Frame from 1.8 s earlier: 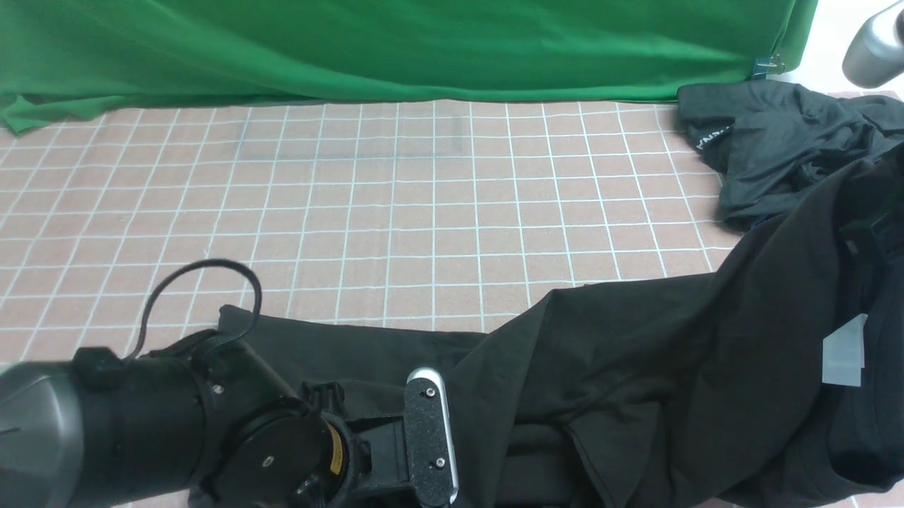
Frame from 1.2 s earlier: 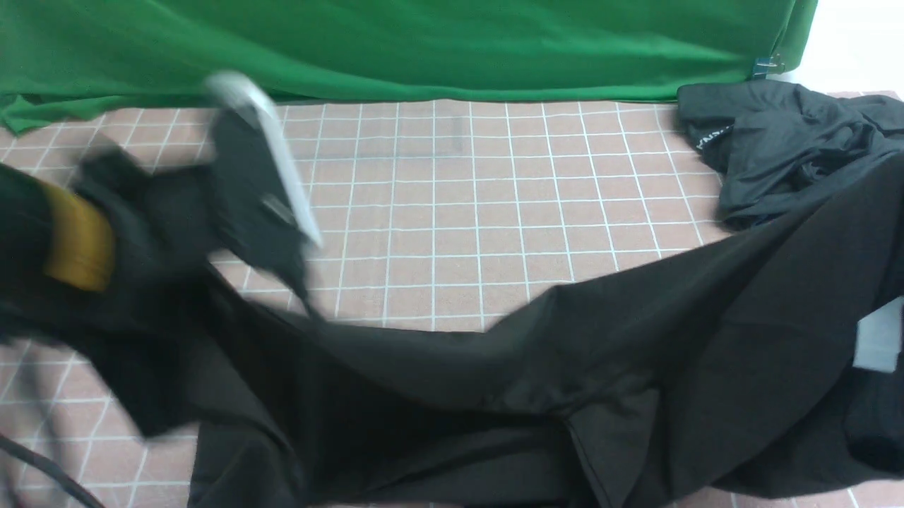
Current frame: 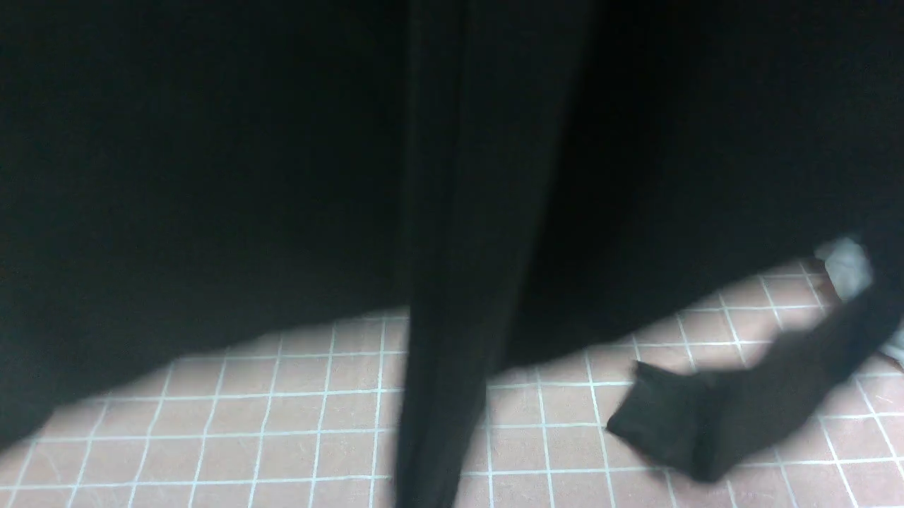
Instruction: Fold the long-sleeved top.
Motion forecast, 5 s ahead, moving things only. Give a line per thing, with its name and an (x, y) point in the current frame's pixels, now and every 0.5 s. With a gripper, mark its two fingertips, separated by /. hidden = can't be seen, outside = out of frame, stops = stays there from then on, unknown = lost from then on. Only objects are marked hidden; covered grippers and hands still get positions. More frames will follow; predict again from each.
black long-sleeved top: (452, 155) (499, 155) (534, 155) (520, 159) (507, 179) (495, 200) (506, 207) (516, 213) (516, 252) (516, 261) (516, 261)
robot's left gripper: outside outside outside outside outside outside outside outside (167, 22)/(197, 42) outside/(206, 13) (200, 186)/(202, 187)
robot's right gripper: outside outside outside outside outside outside outside (781, 17)/(786, 15) (768, 54)/(817, 39) (844, 17)/(889, 2) (685, 319)/(719, 292)

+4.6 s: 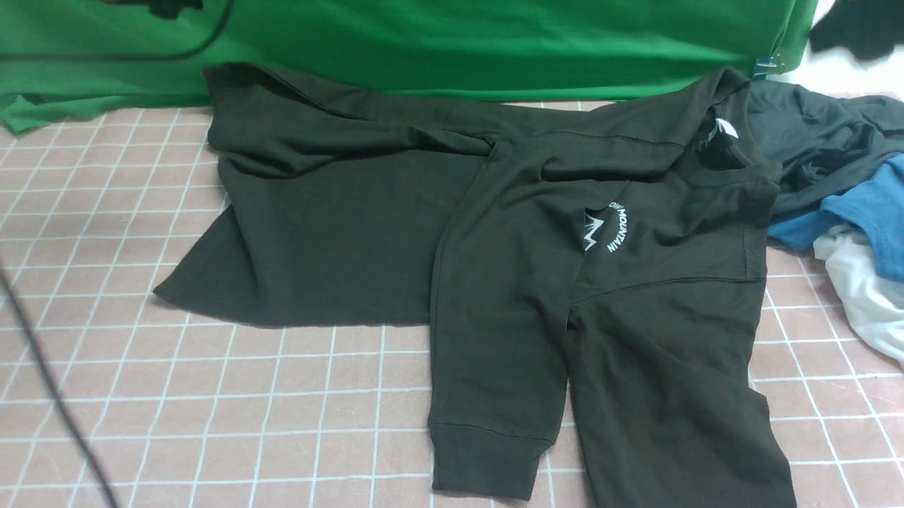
black long-sleeved top: (516, 261) (516, 261) (516, 261) (516, 261) (516, 261) (516, 261) (516, 262) (505, 287) (480, 356) (477, 364) (477, 364)
robot's left gripper: outside (203, 240)/(207, 241) (147, 275)/(185, 281) (166, 295)/(188, 297) (164, 287)/(168, 287) (155, 287)/(159, 287) (155, 283)/(159, 283) (134, 275)/(139, 275) (69, 405)/(75, 405) (44, 480)/(50, 481) (44, 468)/(51, 469)
robot's right gripper: (820, 62)/(864, 47) (665, 363)/(696, 332) (645, 371)/(676, 339) (659, 345)/(693, 318) (726, 447)/(778, 415) outside/(680, 500) outside outside outside outside (678, 478)/(724, 406)

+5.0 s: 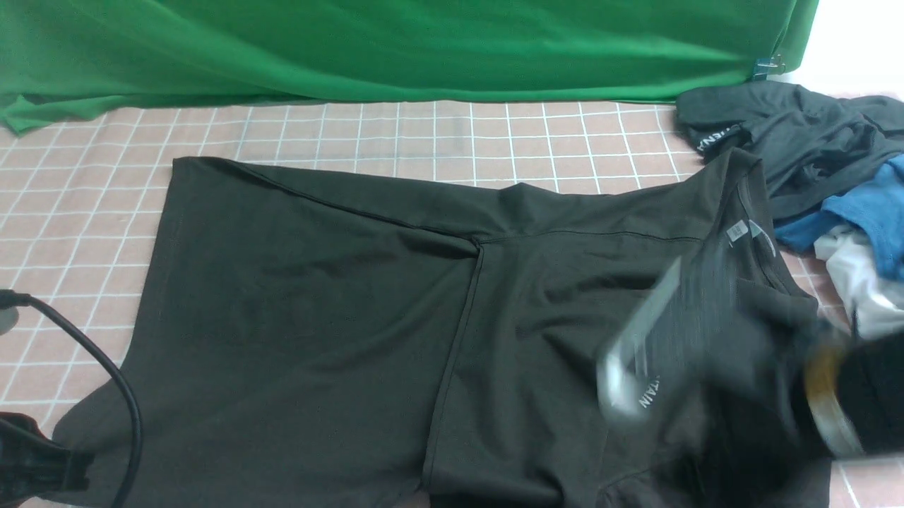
black long-sleeved top: (477, 364) (477, 364) (477, 364) (477, 364) (479, 362) (484, 351) (487, 342) stops
robot's left gripper: (44, 468)/(51, 469) (45, 466)/(51, 467) (43, 465)/(49, 465) (44, 455)/(50, 455) (44, 454)/(50, 455) (39, 457)/(46, 457) (16, 489)/(22, 490) outside outside outside (34, 502)/(40, 503)
robot's right gripper: (678, 478)/(724, 406) (685, 265)/(742, 269) (672, 231)/(727, 236) (645, 266)/(694, 274) (639, 259)/(673, 263) (647, 165)/(650, 165) (657, 104)/(660, 104) (669, 67)/(672, 67) (659, 108)/(707, 111) (622, 130)/(669, 121) outside/(485, 448)

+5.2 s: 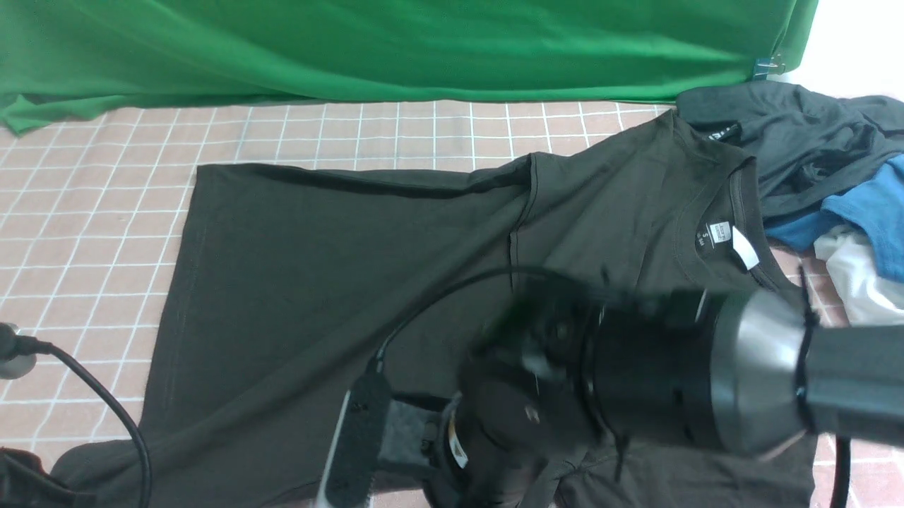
robot's right gripper: outside/(460, 481) (461, 481)/(468, 450) (473, 433)/(479, 414) (482, 496)/(491, 469) (489, 492)/(497, 469) (498, 443)/(504, 428) (373, 231)/(384, 223) (296, 253)/(307, 245) (284, 303)/(295, 294) (301, 271)/(344, 234) (471, 188)/(498, 178)

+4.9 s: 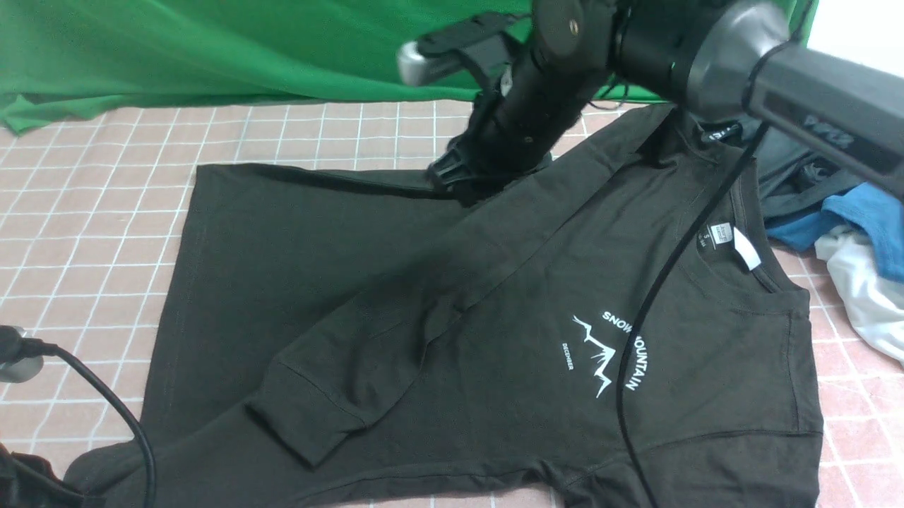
robot's right gripper: (466, 197)/(495, 184) (475, 226)/(494, 218) (476, 211)/(495, 204) (438, 193)/(440, 192) (459, 251)/(461, 250) (492, 269)/(498, 266) (457, 179)/(497, 175) (462, 216)/(497, 213) (475, 219)/(491, 217) (472, 190)/(474, 189) (469, 220)/(494, 216)

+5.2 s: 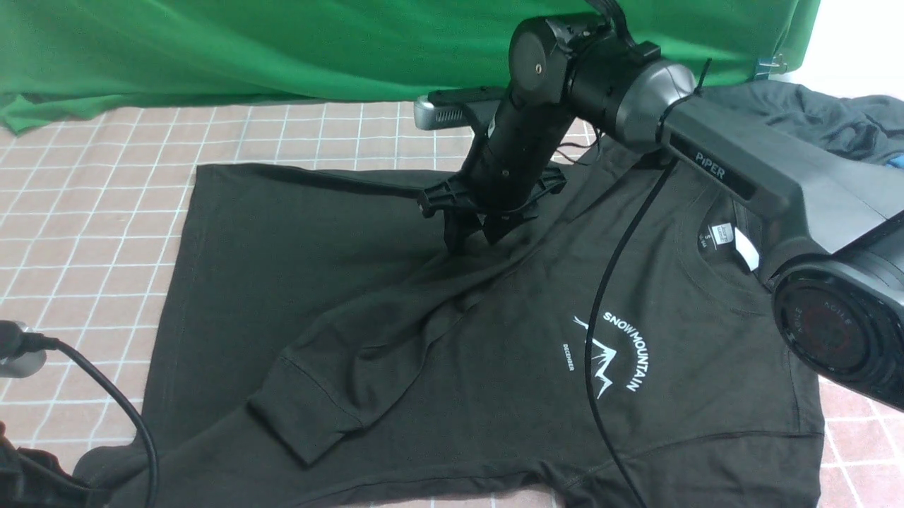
robot's right gripper: (454, 246)/(490, 240) (444, 248)/(483, 245) (455, 245)/(472, 243) (468, 231)/(470, 231) (473, 227)/(481, 226) (453, 240)/(484, 237) (451, 249)/(484, 244) (471, 244)/(476, 243) (457, 194)/(460, 194) (434, 161)/(437, 161) (441, 177)/(472, 169)

